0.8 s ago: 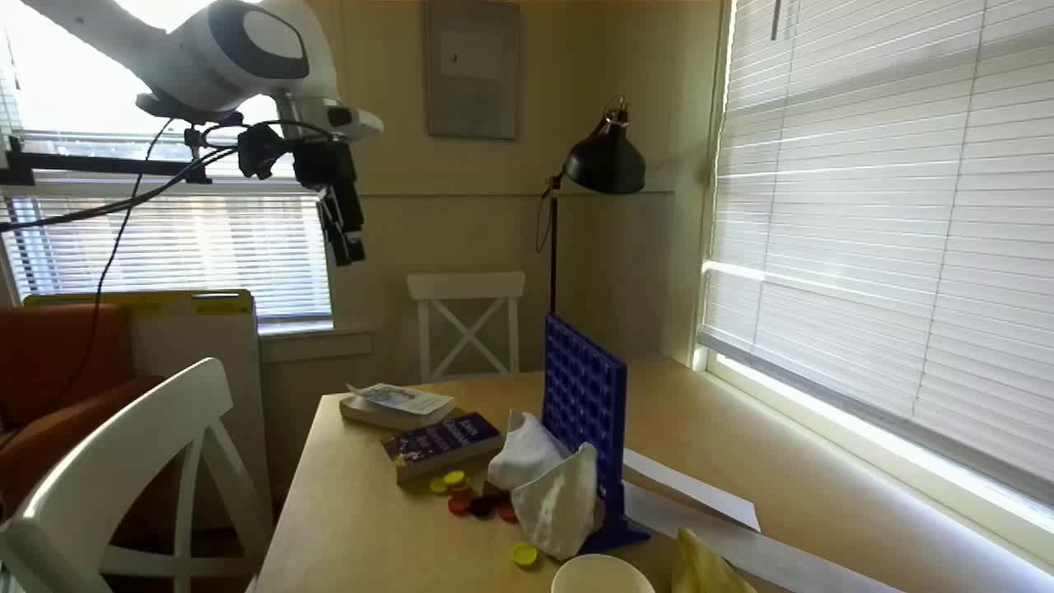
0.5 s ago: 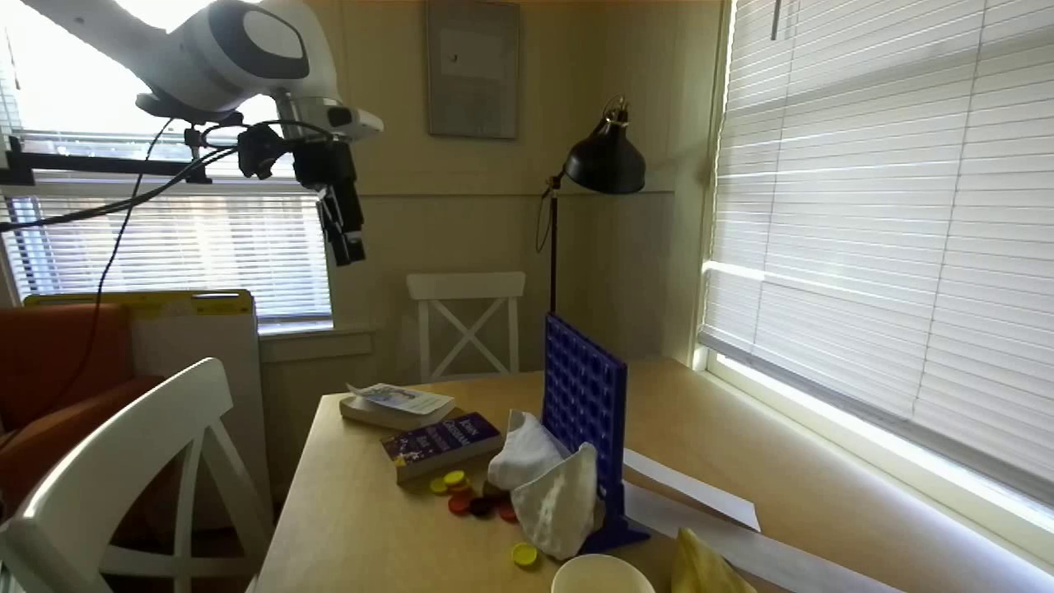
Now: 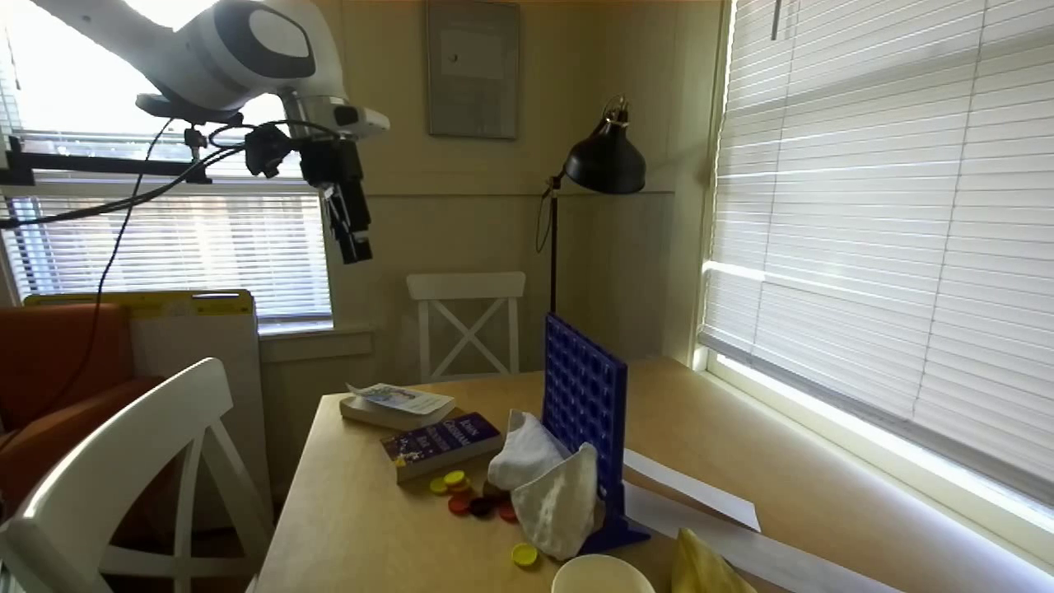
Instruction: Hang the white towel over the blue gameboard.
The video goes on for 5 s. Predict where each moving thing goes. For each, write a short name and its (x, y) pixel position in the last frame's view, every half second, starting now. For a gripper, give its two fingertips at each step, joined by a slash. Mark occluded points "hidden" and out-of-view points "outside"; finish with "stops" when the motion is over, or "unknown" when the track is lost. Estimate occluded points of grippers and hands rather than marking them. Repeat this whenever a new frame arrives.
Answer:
gripper: (365, 258)/(352, 263) (437, 277)/(425, 266) (509, 343)/(495, 320) (521, 357)/(505, 333) (544, 375)/(528, 347) (563, 421)/(544, 379) (567, 469)/(544, 420) (578, 470)/(555, 431) (590, 471)/(566, 437) (592, 476)/(579, 457) (595, 464)/(593, 461)

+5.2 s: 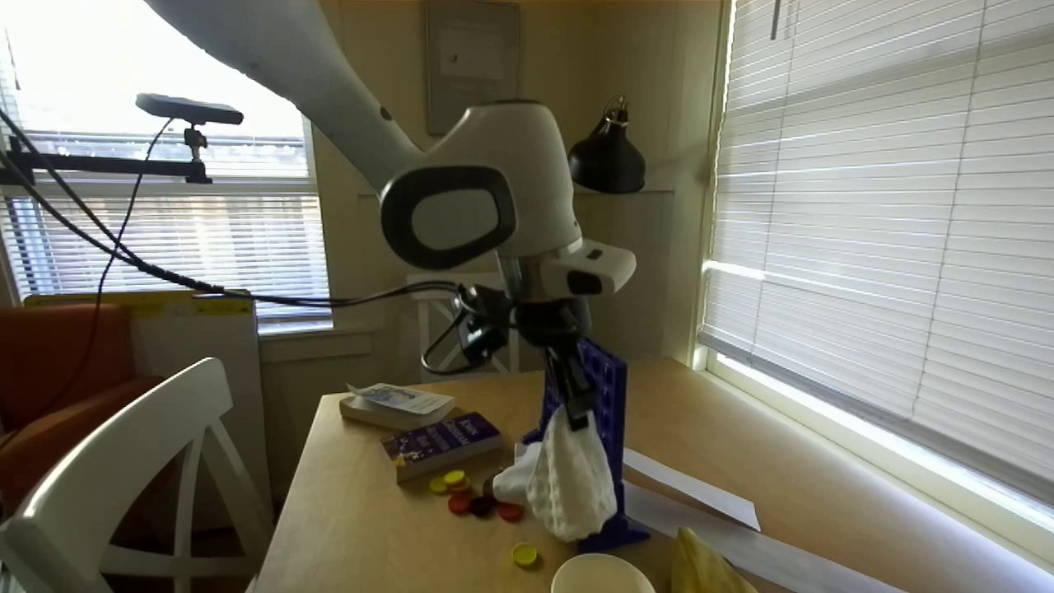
white towel: (563, 478) (476, 385) (505, 294) (556, 277) (569, 285) (576, 320) (578, 338) (578, 349) (578, 354) (565, 359) (565, 359)
gripper: (581, 430)/(579, 427) (487, 273)/(487, 271) (509, 168)/(510, 166) (575, 167)/(576, 165) (592, 176)/(594, 173) (613, 226)/(614, 224) (637, 279)/(638, 277) (648, 309)/(650, 306) (642, 325)/(647, 318) (606, 253)/(619, 228) (505, 167)/(524, 155)

